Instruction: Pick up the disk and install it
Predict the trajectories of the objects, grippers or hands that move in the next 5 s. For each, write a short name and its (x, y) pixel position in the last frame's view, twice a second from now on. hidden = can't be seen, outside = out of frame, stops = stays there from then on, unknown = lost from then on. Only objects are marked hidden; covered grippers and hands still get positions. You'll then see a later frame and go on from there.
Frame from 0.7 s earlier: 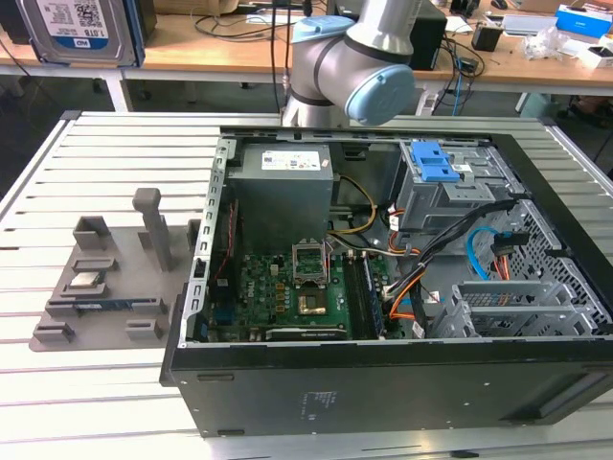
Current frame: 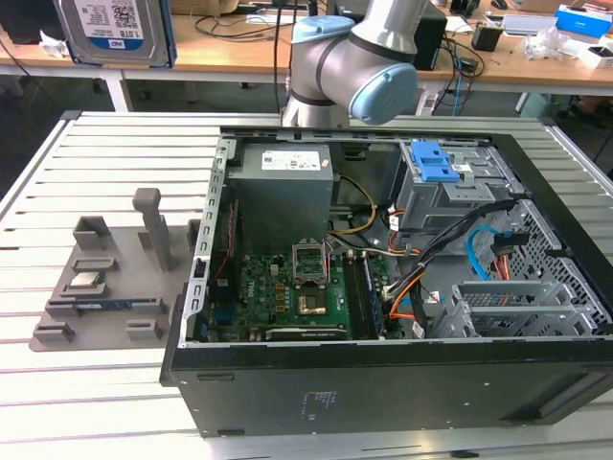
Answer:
hard disk in blue caddy: (116, 27) (134, 27) (154, 27) (176, 27) (198, 27) (221, 28) (239, 28) (254, 28) (269, 28) (283, 29) (298, 29)

